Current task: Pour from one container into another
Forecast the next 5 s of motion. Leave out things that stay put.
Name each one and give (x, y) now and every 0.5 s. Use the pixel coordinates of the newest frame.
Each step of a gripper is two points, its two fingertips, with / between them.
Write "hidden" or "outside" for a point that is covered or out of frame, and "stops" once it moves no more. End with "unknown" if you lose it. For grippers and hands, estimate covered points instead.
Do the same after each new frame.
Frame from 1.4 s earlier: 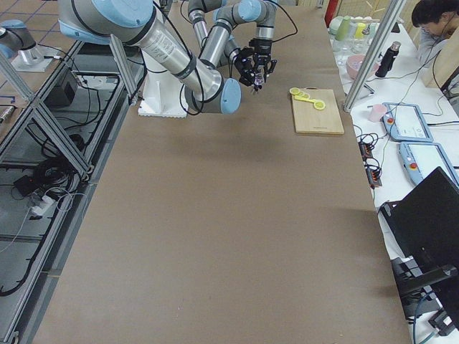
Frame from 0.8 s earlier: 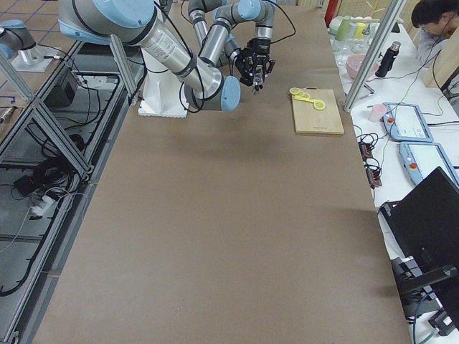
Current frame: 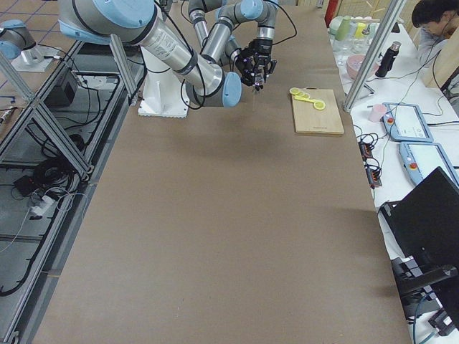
small clear glass cup: (259, 78) (259, 78) (259, 78) (262, 78) (268, 77) (274, 76) (278, 84) (282, 103) hidden hidden hidden
metal jigger: (255, 86) (256, 86) (256, 86) (256, 86) (257, 86) (257, 85) (258, 85) (263, 83) (271, 75) (280, 65) (284, 57)
robot's left gripper: (262, 89)/(259, 91) (263, 89)/(260, 90) (263, 89)/(260, 90) (263, 89)/(260, 90) (264, 88)/(260, 90) (264, 88)/(261, 90) (264, 89)/(261, 90) (267, 87)/(264, 89) (279, 79)/(276, 80) (288, 69)/(285, 71) (289, 59)/(287, 61)
robot's right gripper: (254, 83)/(263, 84) (253, 84)/(262, 85) (252, 82)/(261, 83) (256, 84)/(265, 85) (263, 84)/(272, 85) (268, 81)/(277, 81) (272, 88)/(282, 89) (275, 105)/(286, 107) (275, 126)/(286, 126) (280, 141)/(291, 140) (283, 152)/(294, 152)

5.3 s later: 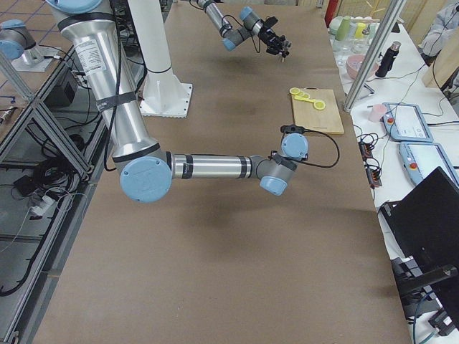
metal jigger: (284, 53) (283, 49) (283, 44) (285, 38) (283, 35) (282, 34) (281, 33) (279, 34) (278, 35) (277, 37) (275, 38)
robot's left gripper: (288, 55)/(286, 57) (287, 51)/(285, 53) (287, 47)/(284, 49) (290, 38)/(289, 40) (288, 37)/(287, 39) (285, 35)/(285, 37) (284, 35)/(284, 36) (282, 36)/(283, 37) (281, 35)/(282, 37) (279, 36)/(281, 38) (277, 39)/(278, 40)
robot's right gripper: (282, 159)/(293, 159) (282, 160)/(292, 162) (274, 150)/(284, 153) (272, 147)/(281, 150) (272, 150)/(281, 153) (272, 150)/(281, 152) (269, 149)/(285, 153) (273, 146)/(290, 151) (277, 139)/(294, 146) (285, 136)/(303, 144) (296, 153)/(313, 164)

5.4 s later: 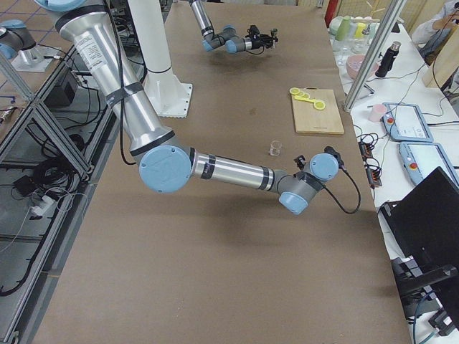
robot's left gripper: (276, 39)/(277, 40) (275, 41)/(276, 42) (274, 42)/(275, 44) (273, 42)/(275, 44) (273, 42)/(274, 44) (272, 41)/(275, 45) (269, 40)/(274, 47) (267, 39)/(272, 45) (266, 37)/(270, 44) (263, 34)/(267, 40) (260, 27)/(263, 34)
robot's right gripper: (300, 166)/(313, 183) (311, 173)/(322, 193) (329, 188)/(338, 210) (330, 198)/(334, 221) (317, 203)/(315, 225) (281, 210)/(275, 233) (266, 218)/(258, 241) (262, 219)/(254, 242) stops

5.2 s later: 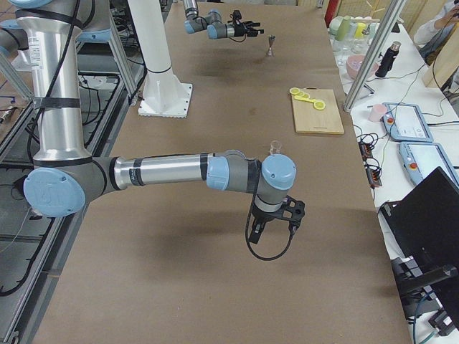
robot's left gripper: (260, 25)/(264, 32) (261, 20)/(264, 28) (269, 19)/(272, 28) (288, 14)/(288, 24) (299, 16)/(298, 25) (302, 11)/(299, 19) (287, 9)/(284, 15) outside/(273, 4) outside outside/(256, 1) outside/(257, 1)

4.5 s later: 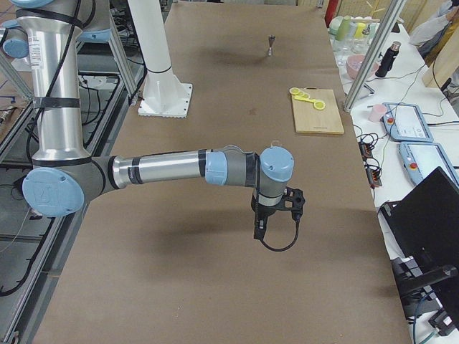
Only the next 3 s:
robot's right gripper: (260, 211)/(257, 236) (258, 211)/(257, 236) (254, 212)/(253, 237) (252, 213)/(250, 238) stops

